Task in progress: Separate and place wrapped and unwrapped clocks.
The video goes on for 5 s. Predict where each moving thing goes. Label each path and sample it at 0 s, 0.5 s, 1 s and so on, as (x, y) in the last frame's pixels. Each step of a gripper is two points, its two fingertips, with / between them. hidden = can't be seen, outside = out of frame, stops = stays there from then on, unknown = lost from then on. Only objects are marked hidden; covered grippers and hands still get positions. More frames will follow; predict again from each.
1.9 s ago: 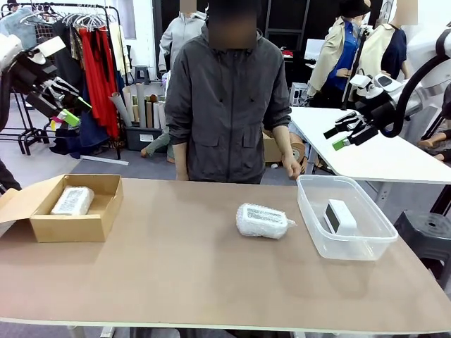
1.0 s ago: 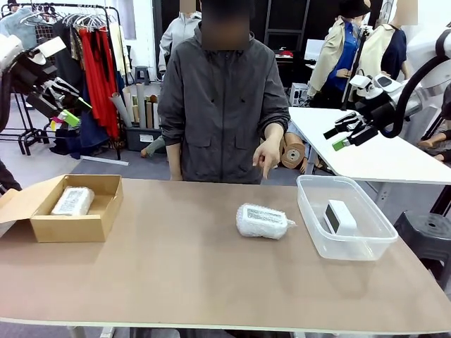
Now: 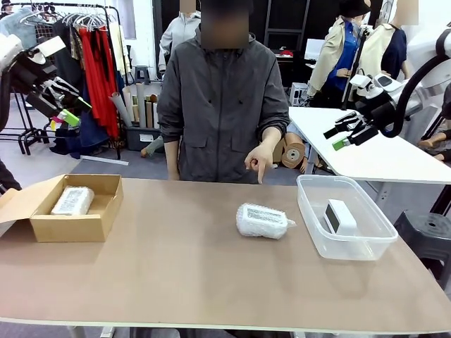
robot's left gripper: (77, 123)/(90, 110) (77, 123)/(90, 110) (77, 123)/(90, 110) (96, 125)/(103, 113) (152, 136)/(151, 124) (174, 154)/(175, 141) (172, 152)/(172, 140) (179, 155)/(178, 144) (229, 168)/(223, 157) (245, 190)/(243, 178) (251, 190)/(251, 178)

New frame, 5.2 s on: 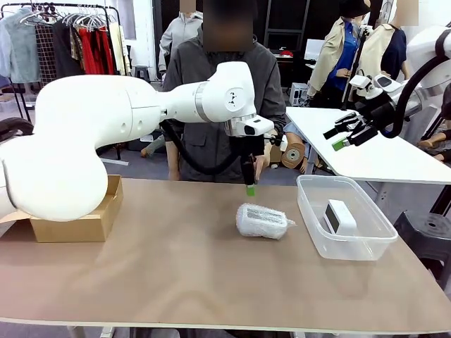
bubble-wrapped clock: (263, 221) (263, 221) (263, 221) (263, 221) (263, 221) (263, 221) (263, 222) (262, 222) (264, 214) (271, 196) (268, 178)
robot's left gripper: (253, 194)/(252, 182) (254, 199)/(253, 187) (263, 217)/(262, 205) (262, 216)/(260, 201) (259, 217)/(258, 200) (258, 221)/(257, 205) (255, 229)/(255, 212) (254, 231)/(253, 216) (256, 224)/(255, 210) (267, 207)/(260, 195) (272, 189)/(257, 179)

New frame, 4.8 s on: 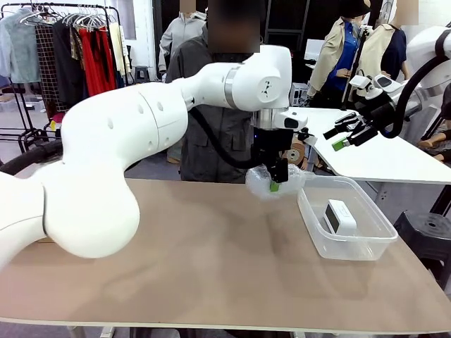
bubble-wrapped clock: (276, 181) (256, 174) (247, 160) (243, 142) (237, 123) (237, 125) (234, 121) (215, 97) (184, 84) (137, 92) (85, 110)
robot's left gripper: (275, 192)/(263, 181) (259, 186)/(242, 176) (250, 170)/(230, 161) (247, 153)/(226, 144) (241, 133)/(219, 122) (241, 137)/(219, 126) (241, 137)/(219, 126) (230, 117)/(204, 108) (198, 89)/(163, 85) (148, 107)/(107, 102) (102, 121)/(59, 117)

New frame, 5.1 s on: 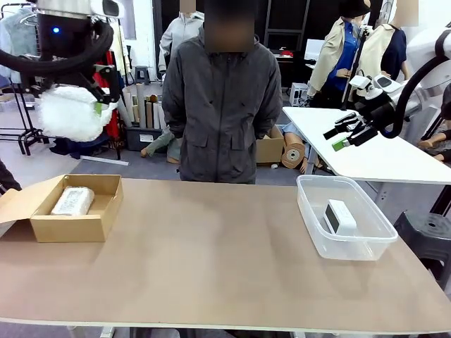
bubble-wrapped clock: (74, 113) (68, 116) (62, 119) (56, 121) (54, 133) (56, 141) (58, 149) (70, 160) (84, 171) (98, 182) (98, 183)
robot's left gripper: (96, 123)/(53, 118) (95, 126)/(52, 121) (92, 127)/(52, 122) (75, 127)/(38, 125) (72, 137)/(38, 136) (73, 142)/(40, 141) (72, 150)/(41, 148) (84, 167)/(57, 164) (105, 176)/(79, 176) (112, 184)/(87, 186) (113, 185)/(87, 186)

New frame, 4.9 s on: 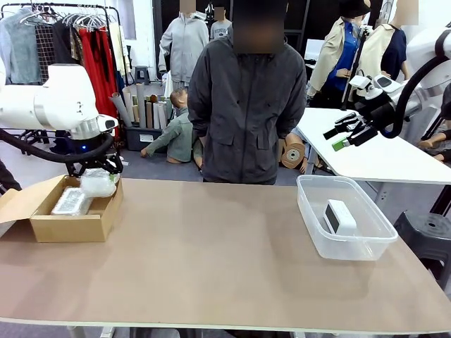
bubble-wrapped clock: (99, 183) (96, 184) (93, 187) (92, 192) (92, 195) (92, 197) stops
robot's left gripper: (112, 185)/(87, 186) (109, 187)/(84, 188) (106, 191)/(80, 190) (105, 196)/(79, 194) (105, 202)/(80, 200) (107, 205)/(82, 203) (109, 203)/(82, 201) (110, 196)/(81, 194) (114, 190)/(85, 188) stops

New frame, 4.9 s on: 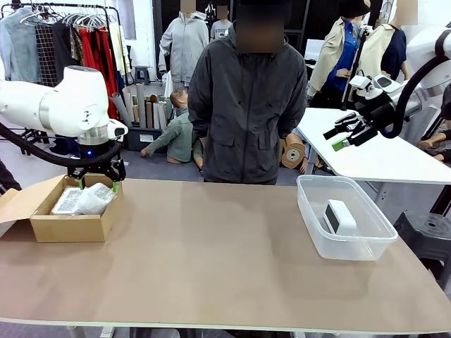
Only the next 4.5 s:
robot's left gripper: (115, 190)/(84, 188) (115, 190)/(84, 188) (111, 187)/(82, 182) (106, 167)/(89, 157) (103, 149)/(102, 132) (106, 138)/(110, 122) (110, 122)/(112, 109) (109, 121)/(113, 110) (109, 126)/(116, 115) (109, 126)/(117, 116)

